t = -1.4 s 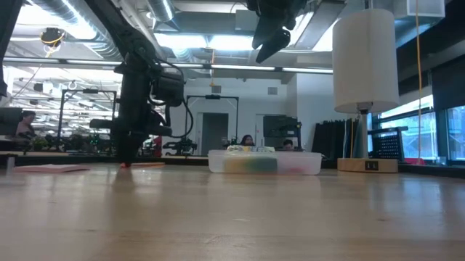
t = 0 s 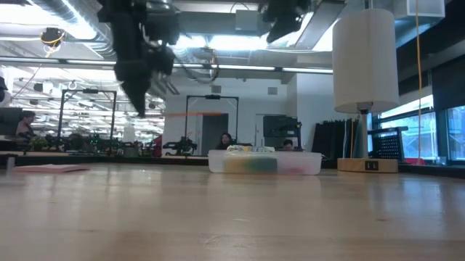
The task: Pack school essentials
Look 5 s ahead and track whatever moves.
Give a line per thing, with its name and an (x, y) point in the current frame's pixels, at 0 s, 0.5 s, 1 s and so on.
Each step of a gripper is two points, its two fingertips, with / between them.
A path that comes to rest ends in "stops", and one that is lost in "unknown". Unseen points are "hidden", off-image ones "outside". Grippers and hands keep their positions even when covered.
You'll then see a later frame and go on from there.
orange pencil: (182, 114) (212, 117) (243, 119) (258, 124) (255, 131) (258, 134) hidden hidden hidden hidden hidden
robot's left gripper: (141, 119)/(141, 119) (185, 95)/(184, 95) (224, 118)/(224, 118) (226, 140)/(226, 140) (224, 147)/(224, 148) (221, 149)/(221, 149) (220, 148)/(220, 150) (220, 149)/(220, 151) (209, 123)/(209, 124) (160, 84)/(161, 83) (121, 41)/(121, 41)
robot's right gripper: (264, 23)/(267, 43) outside/(289, 20) outside/(316, 22) outside/(318, 23) (325, 0)/(318, 23) (325, 0)/(318, 23) (324, 0)/(318, 23) outside/(318, 23) outside/(318, 23) (326, 0)/(317, 22) outside/(313, 13)

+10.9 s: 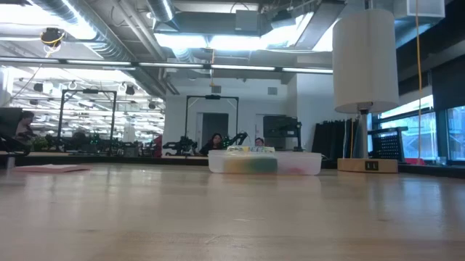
light purple pen: hidden hidden (52, 54) (90, 60) (161, 72) (232, 84) (240, 98) (242, 112) (245, 126) (246, 132) hidden
robot's left gripper: outside outside outside (128, 81)/(126, 80) (202, 89)/(201, 89) (239, 81)/(239, 81) (253, 112)/(253, 113) (253, 125)/(253, 126) (249, 126)/(249, 127) (248, 133)/(248, 134) (249, 135)/(250, 136)
robot's right gripper: outside outside outside outside outside/(315, 4) stops

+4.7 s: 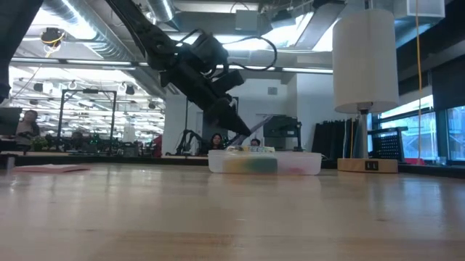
pink sticky note pad: (51, 168) (51, 168) (51, 168) (51, 168) (51, 168) (51, 168) (63, 169) (81, 170) stops
robot's left gripper: (250, 134)/(250, 135) (249, 135)/(250, 136) (241, 121)/(242, 123) (171, 102)/(171, 100) (90, 132)/(92, 131) (50, 159)/(51, 161) (68, 169)/(69, 169) (105, 163)/(105, 160) (111, 129)/(109, 125) (98, 118)/(96, 115) (98, 118)/(96, 115)

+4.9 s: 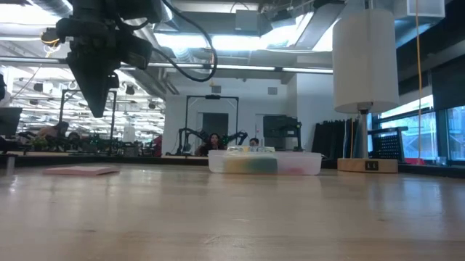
robot's left gripper: (98, 118)/(96, 115) (96, 118)/(93, 115) (101, 122)/(93, 114) (99, 144)/(79, 139) (103, 151)/(79, 150) (100, 154)/(74, 153) (103, 154)/(77, 155) (102, 156)/(77, 158) (103, 160)/(74, 164) (101, 166)/(73, 171) (96, 175)/(67, 180)

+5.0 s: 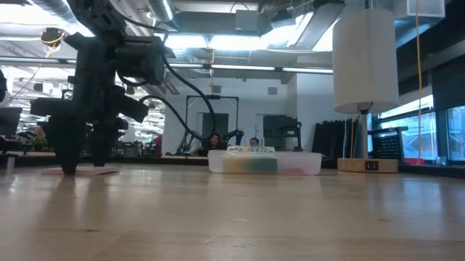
pink sticky note pad: (81, 170) (80, 170) (79, 170) (78, 169) (94, 163) (129, 140) (170, 115) (214, 105) (257, 94) (271, 105) (286, 117)
robot's left gripper: (96, 175)/(67, 180) (95, 175)/(66, 181) (99, 175)/(70, 182) (97, 176)/(71, 183) (100, 174)/(80, 179) (126, 157)/(113, 158) (188, 113)/(185, 109) (233, 90)/(235, 85) (260, 97)/(264, 94) (288, 114)/(296, 114) (291, 119)/(299, 120)
robot's right gripper: outside/(314, 7) outside/(314, 7) outside/(314, 7) outside/(314, 7) outside/(314, 7) outside/(314, 7) outside/(314, 7) outside/(314, 7) outside/(312, 6) outside/(306, 1) (333, 6)/(326, 22)

